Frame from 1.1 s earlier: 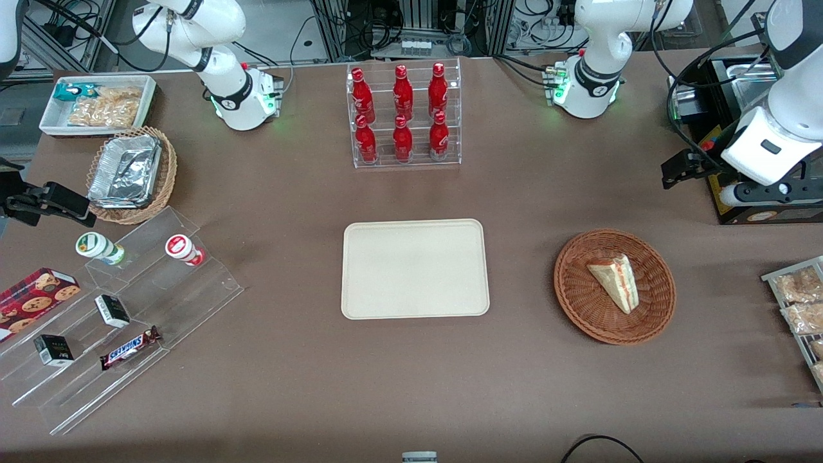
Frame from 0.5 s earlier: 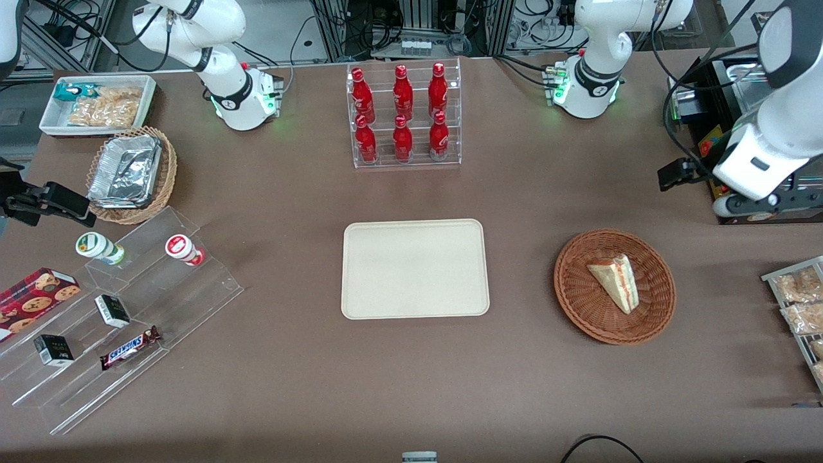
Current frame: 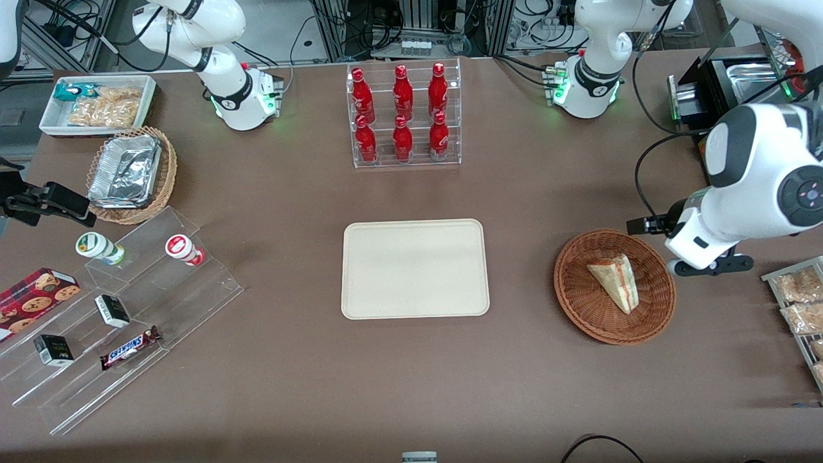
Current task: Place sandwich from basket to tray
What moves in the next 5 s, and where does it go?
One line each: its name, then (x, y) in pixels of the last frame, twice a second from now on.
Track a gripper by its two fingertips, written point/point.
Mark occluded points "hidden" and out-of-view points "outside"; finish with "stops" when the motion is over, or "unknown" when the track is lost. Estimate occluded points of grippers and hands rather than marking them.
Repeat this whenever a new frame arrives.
wedge sandwich: (615, 282) (615, 282) (615, 282) (615, 282) (602, 285) (588, 289) (511, 287) (447, 280) (421, 273) stops
gripper: (633, 230)/(676, 225) (616, 253)/(654, 245) (607, 278)/(637, 260) (599, 277)/(625, 257) (607, 276)/(616, 269) (591, 270)/(597, 269) (503, 267)/(510, 266) (437, 258)/(443, 257) (416, 252)/(422, 252) (409, 254)/(430, 252) (410, 252)/(447, 248)

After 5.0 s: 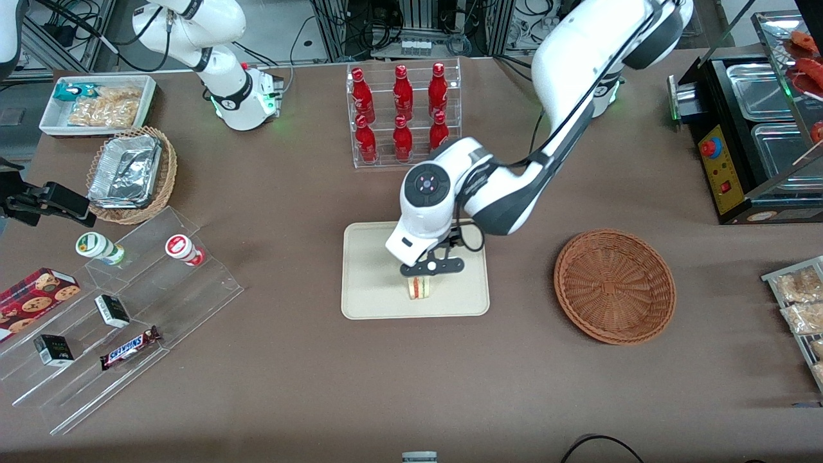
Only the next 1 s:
gripper: (411, 252)/(448, 248) (485, 245)/(525, 231) (546, 245)/(590, 236)

